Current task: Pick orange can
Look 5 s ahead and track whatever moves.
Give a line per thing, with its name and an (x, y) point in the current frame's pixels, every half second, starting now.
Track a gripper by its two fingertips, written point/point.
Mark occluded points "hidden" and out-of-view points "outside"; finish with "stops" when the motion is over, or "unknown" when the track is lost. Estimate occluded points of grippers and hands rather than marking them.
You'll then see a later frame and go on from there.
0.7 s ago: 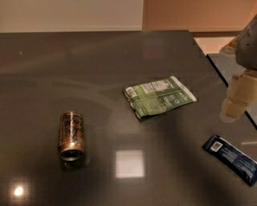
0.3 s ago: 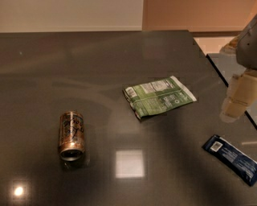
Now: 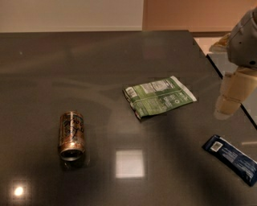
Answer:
robot gripper: (209, 50)/(220, 117) (188, 49)/(207, 115) (155, 48)/(184, 113) (119, 52)/(160, 113) (86, 60)/(140, 117) (61, 77)/(129, 122) (45, 95)/(121, 126) (37, 113)/(115, 128) (37, 126)/(112, 130) (43, 136)/(110, 132) (55, 140)/(101, 135)

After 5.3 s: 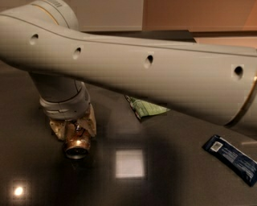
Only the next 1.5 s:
orange can: (77, 134) (78, 119) (78, 96) (80, 76)
robot gripper: (62, 140)/(94, 136) (63, 124)/(94, 122) (63, 100)/(94, 101) (64, 81)/(96, 83)

